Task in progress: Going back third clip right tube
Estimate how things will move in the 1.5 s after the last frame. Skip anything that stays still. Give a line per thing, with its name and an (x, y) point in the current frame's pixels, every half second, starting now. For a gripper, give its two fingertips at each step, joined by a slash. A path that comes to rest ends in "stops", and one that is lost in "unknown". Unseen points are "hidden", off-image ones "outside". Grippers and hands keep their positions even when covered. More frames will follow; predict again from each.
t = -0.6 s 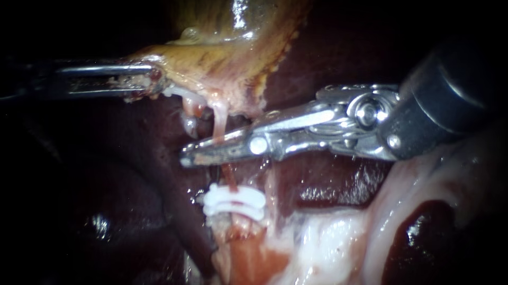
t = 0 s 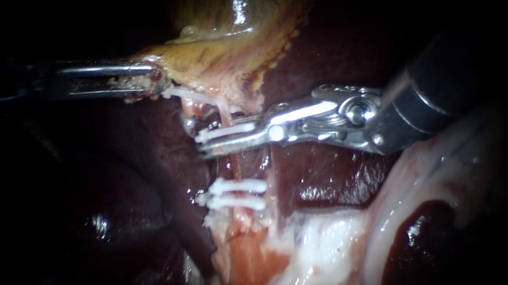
left gripper: (166, 71)/(164, 90) (165, 73)/(162, 92) (169, 76)/(166, 94) (178, 78)/(175, 97)
right gripper: (193, 121)/(199, 153) (262, 118)/(247, 155) (313, 127)/(309, 174) (330, 130)/(329, 179)

